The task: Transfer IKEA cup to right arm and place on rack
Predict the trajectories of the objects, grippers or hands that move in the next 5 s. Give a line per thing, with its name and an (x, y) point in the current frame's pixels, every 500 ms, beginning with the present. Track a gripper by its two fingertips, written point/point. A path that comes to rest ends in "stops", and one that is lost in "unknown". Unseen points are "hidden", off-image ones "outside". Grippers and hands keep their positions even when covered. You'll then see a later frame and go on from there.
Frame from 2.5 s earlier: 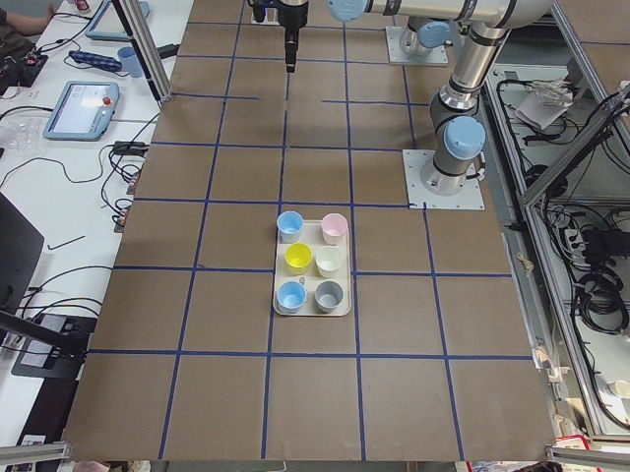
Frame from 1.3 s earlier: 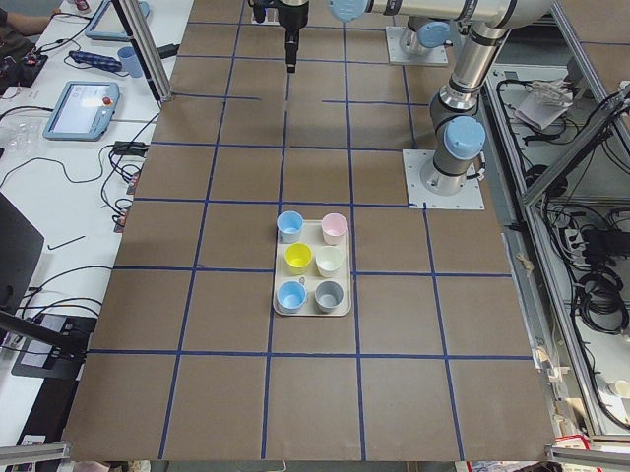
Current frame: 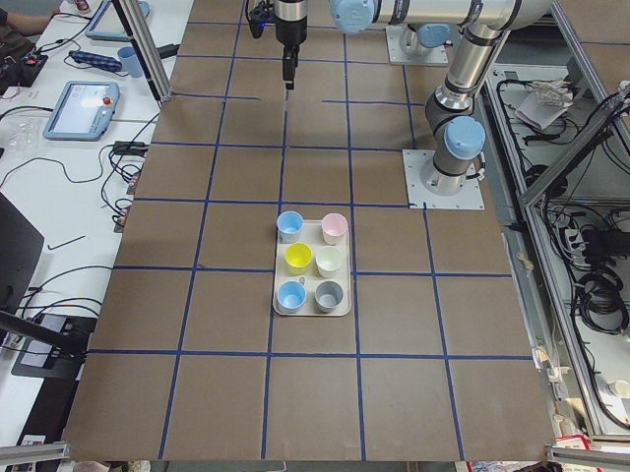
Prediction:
light blue cup: (289, 226) (289, 226) (289, 226) (289, 226) (289, 226) (289, 226) (289, 226) (289, 226) (288, 205) (287, 183) (286, 158)
black gripper: (289, 88)/(288, 81) (281, 143)/(283, 134) (273, 197)/(278, 187) (265, 247)/(273, 236) (266, 251)/(276, 239) (267, 255)/(279, 242) (270, 250)/(280, 240) (274, 243)/(282, 236) (274, 224)/(281, 217) (274, 204)/(280, 198) (274, 180)/(279, 175)

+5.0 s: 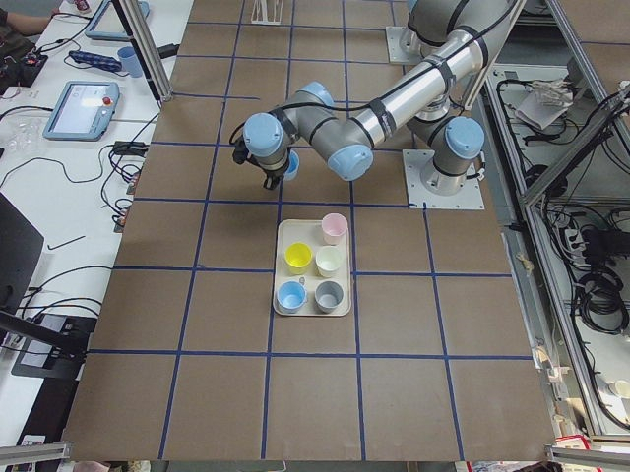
light blue cup: (286, 164) (287, 100) (287, 35) hidden hidden hidden hidden hidden hidden hidden hidden
black gripper: (274, 187)/(279, 181) (280, 114)/(283, 113) (286, 42)/(287, 46) (295, 4)/(295, 9) outside outside outside outside outside outside outside

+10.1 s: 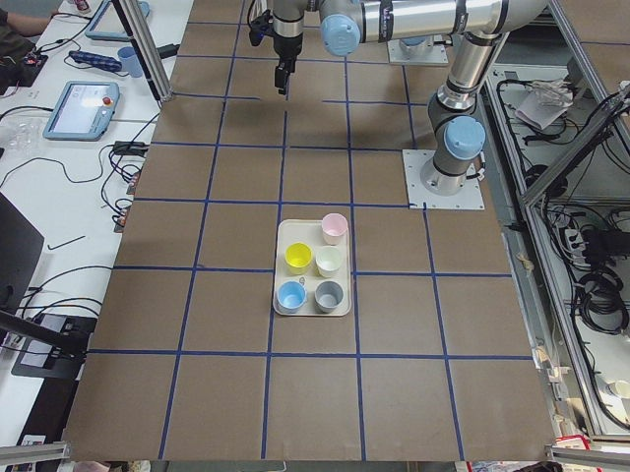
black gripper: (282, 93)/(285, 86) (284, 89)/(287, 81) (286, 84)/(288, 77) stops

